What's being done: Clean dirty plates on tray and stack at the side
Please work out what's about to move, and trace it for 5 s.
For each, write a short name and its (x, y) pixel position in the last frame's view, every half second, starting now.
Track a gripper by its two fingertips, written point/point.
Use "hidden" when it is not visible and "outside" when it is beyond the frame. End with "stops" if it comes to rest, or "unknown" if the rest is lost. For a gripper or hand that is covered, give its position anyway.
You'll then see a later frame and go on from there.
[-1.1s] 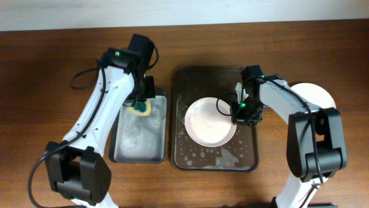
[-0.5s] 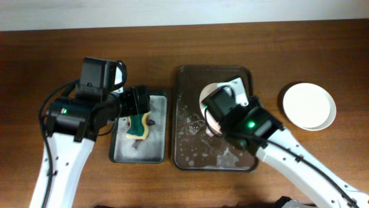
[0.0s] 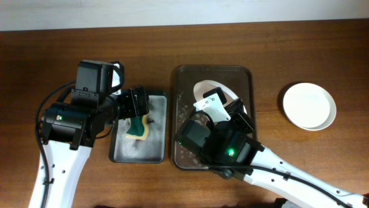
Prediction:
white plate: (220, 103) (242, 103) (271, 104) (301, 105) (309, 106) stops
robot's left gripper: (117, 102)/(149, 97) (117, 102)/(149, 97) (117, 102)/(149, 97) (117, 102)/(149, 97) (117, 102)/(149, 97) (96, 88)/(132, 86) (97, 127)/(129, 128) (100, 131)/(130, 131) stops
robot's right gripper: (240, 101)/(240, 101) (308, 92)/(308, 92) (295, 70)/(311, 76) (257, 129)/(293, 110) (236, 137)/(263, 123) stops

